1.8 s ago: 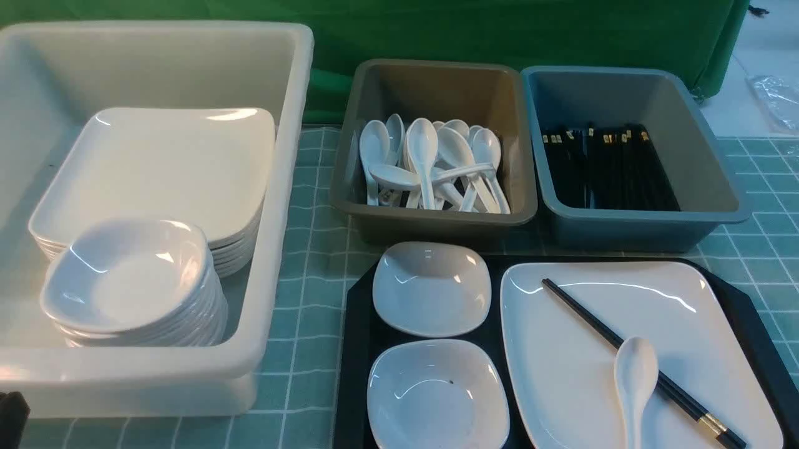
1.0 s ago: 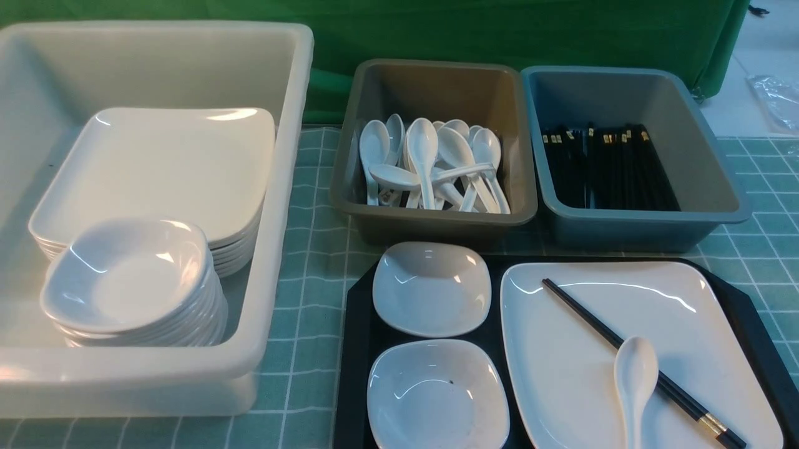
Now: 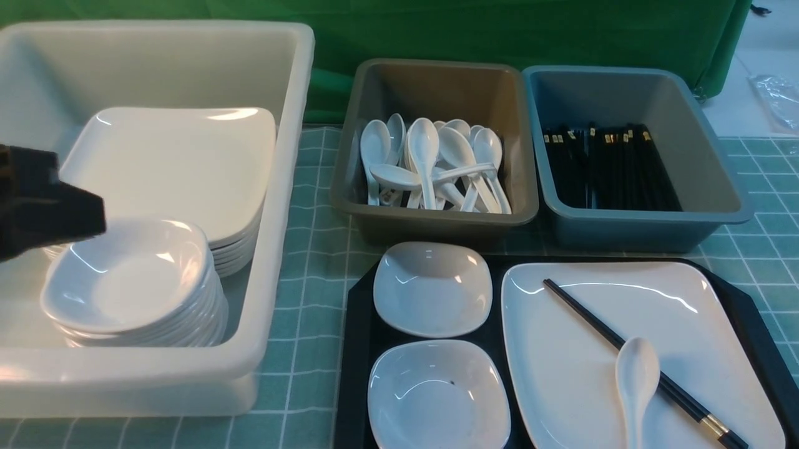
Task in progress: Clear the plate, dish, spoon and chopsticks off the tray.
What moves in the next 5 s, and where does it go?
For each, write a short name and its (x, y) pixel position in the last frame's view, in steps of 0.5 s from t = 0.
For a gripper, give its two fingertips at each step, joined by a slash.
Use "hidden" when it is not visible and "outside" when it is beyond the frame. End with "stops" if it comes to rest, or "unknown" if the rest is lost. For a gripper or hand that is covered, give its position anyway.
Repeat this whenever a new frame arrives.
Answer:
white spoon: (635, 389) (635, 389) (635, 389) (599, 272) (550, 168) (464, 132) (451, 162) stops
black chopsticks with gold bands: (645, 365) (645, 365) (645, 365) (645, 365) (645, 365) (645, 365) (645, 365) (645, 365) (658, 297) (667, 90) (593, 170)
robot's left gripper: (89, 217)/(90, 217) (253, 311)/(253, 311) (294, 304)/(294, 304) (291, 299)/(291, 299) (293, 293)/(293, 293) (288, 302)/(289, 302) (289, 302)/(290, 302) (292, 304)/(293, 304) (294, 305)/(295, 305) (297, 299)/(298, 300) (293, 314)/(294, 314)
robot's right gripper: outside (767, 385)/(784, 384) (611, 424)/(661, 416) (620, 434)/(634, 431) (531, 143)/(546, 141) (452, 139)/(489, 137) (638, 186)/(642, 184) (625, 372)/(673, 351) (656, 360)/(669, 355) (651, 103)/(665, 102) (595, 112)/(624, 112)

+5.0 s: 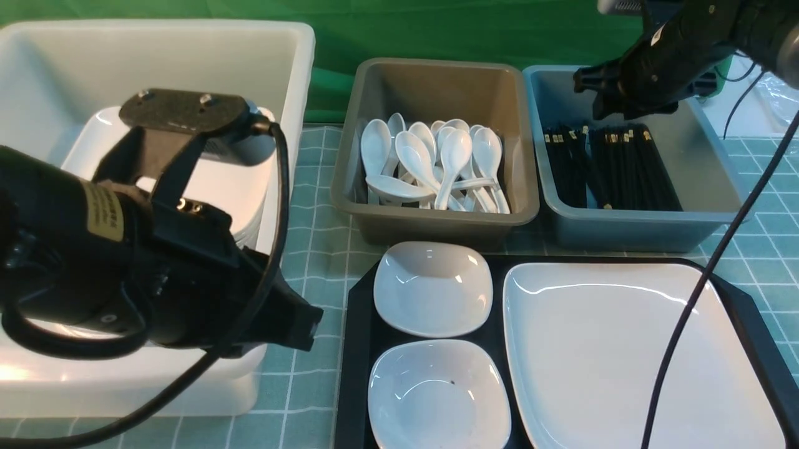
small white dish: (438, 398) (438, 398) (439, 398) (440, 399) (440, 401) (437, 400) (394, 336) (246, 192) (162, 232) (106, 246) (117, 267)
robot's left gripper: (293, 314)/(294, 314) (392, 335)/(392, 336) (376, 339)/(403, 357) (389, 342)/(430, 372) (390, 377)/(409, 390) (389, 371)/(395, 374) (390, 307)/(392, 309) (146, 138)/(148, 138) (99, 230)/(101, 230) (21, 220)/(24, 219) (6, 269)/(48, 260)
robot's right gripper: (595, 112)/(624, 112) (747, 75)/(749, 75) outside (797, 267)/outside (796, 266)/outside (795, 265)/outside (792, 261)/outside (783, 256)/(792, 254) (781, 255)/(791, 254) stops

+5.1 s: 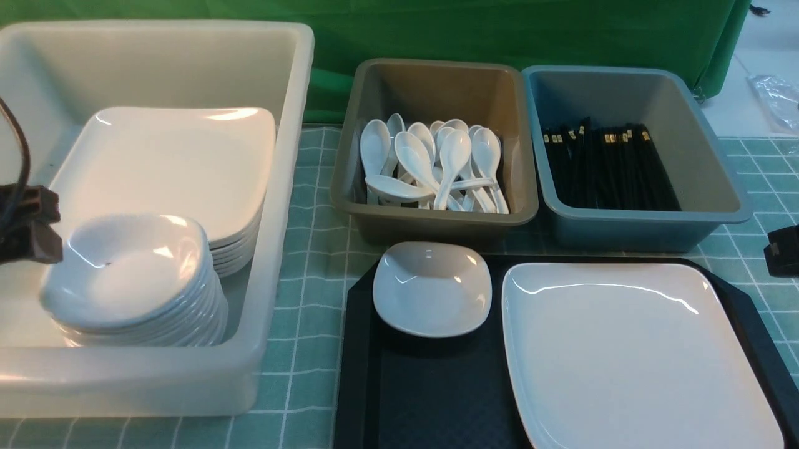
small white dish: (432, 289) (432, 289) (432, 289) (432, 289) (432, 289) (442, 299) (433, 267) (326, 201) (118, 193) (105, 240) (123, 259)
robot's left gripper: outside/(48, 245) (229, 224)/(238, 224) (405, 266)/(418, 269) (375, 248)/(423, 266) (382, 263)/(427, 282) (393, 274)/(405, 279) (396, 258)/(398, 259) (338, 149)/(341, 149) (26, 179)/(29, 179) (20, 229)/(41, 227) (58, 122)/(110, 122)
robot's right gripper: (775, 256)/(790, 254) (770, 256)/(785, 254) (764, 283)/(781, 280) (761, 269)/(777, 266) (760, 266)/(777, 263) (760, 266)/(777, 263) (760, 266)/(777, 263) (760, 266)/(777, 263) (759, 266)/(777, 263) (752, 265)/(769, 262) (749, 265)/(767, 263)

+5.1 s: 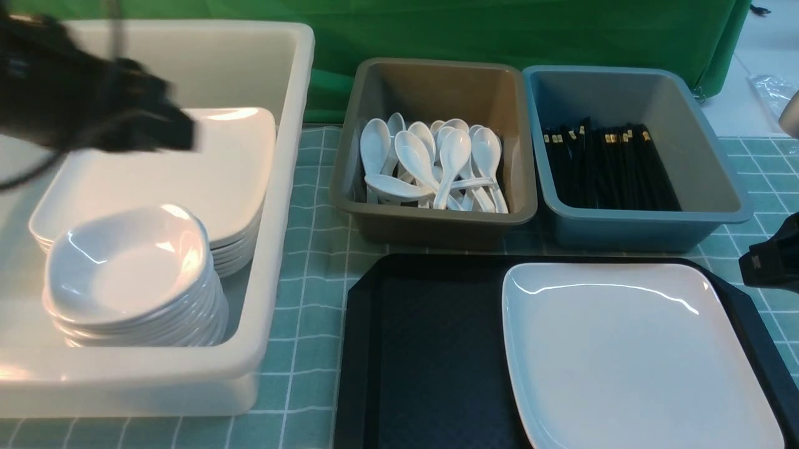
large white square plate: (634, 360) (634, 360) (634, 360) (662, 379) (549, 393) (530, 395) (511, 397) (499, 396) (490, 387) (512, 375) (560, 353)
black tray: (568, 362) (568, 362) (568, 362) (568, 362) (568, 362) (563, 362) (559, 362) (551, 361) stops
robot's left gripper: (158, 134)/(188, 135) (475, 356)/(490, 363) (499, 401)/(551, 417) (521, 406)/(525, 407) (416, 420)/(420, 420) (377, 431)/(381, 431) (372, 431)/(382, 431) (356, 430)/(399, 430) (357, 389)/(399, 393) (382, 377)/(416, 380) (435, 375)/(435, 375)
robot's right gripper: (749, 265)/(767, 263) (786, 284)/outside outside outside outside (717, 314)/(755, 312) (637, 350)/(677, 358) (587, 360)/(623, 370) (581, 350)/(598, 353) (612, 334)/(627, 335) (671, 286)/(680, 287)

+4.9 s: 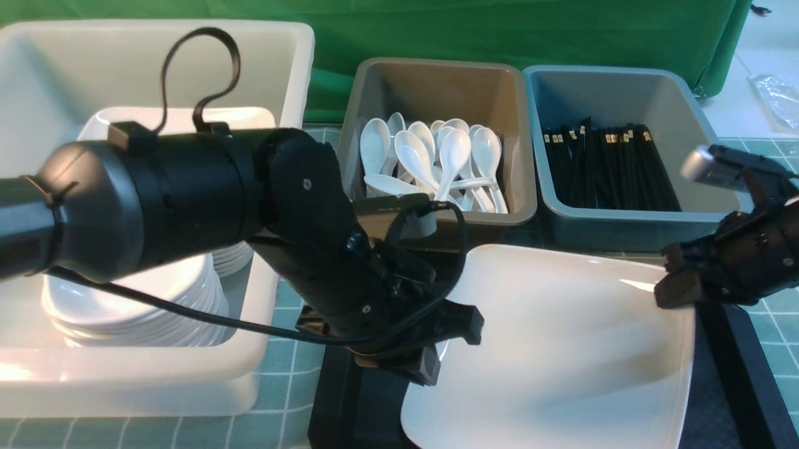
large white square plate: (554, 359) (582, 330) (562, 252) (421, 117) (234, 66) (189, 88) (169, 111) (164, 123) (175, 131) (163, 150) (147, 163)
robot's left gripper: (432, 375)/(433, 375) (437, 270)/(437, 270) (189, 140)/(190, 140) outside outside outside outside outside outside outside outside
robot's right gripper: (665, 293)/(675, 293) (698, 248)/(703, 248) (688, 164)/(693, 163) outside outside outside (260, 22)/(265, 21) (258, 43)/(267, 42) (251, 68)/(276, 64) (289, 116)/(312, 108) (320, 89)/(344, 79)

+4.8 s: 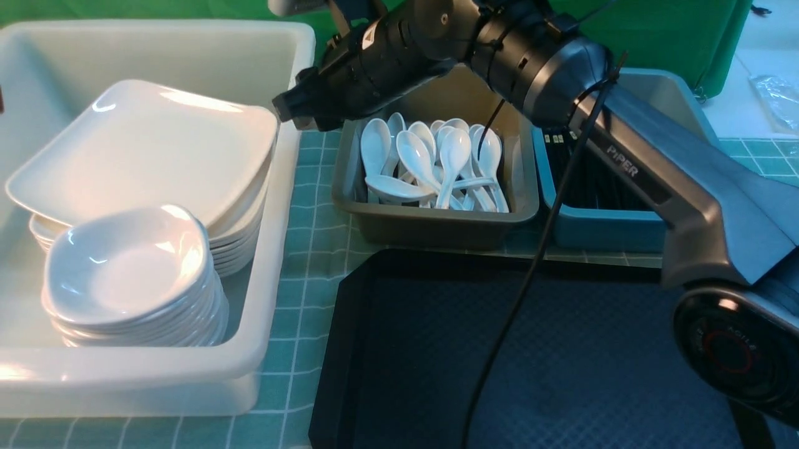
robot's left gripper: outside outside outside (9, 172)/(10, 172) outside outside (96, 295)/(97, 295) (124, 401)/(125, 401) (122, 398)/(124, 398) (88, 374)/(89, 375) (23, 403)/(24, 403)
robot's right gripper: (296, 115)/(319, 107) (424, 33)/(428, 31) (566, 22)/(568, 20) (656, 55)/(658, 54) (651, 45)/(654, 44) outside outside outside outside outside outside

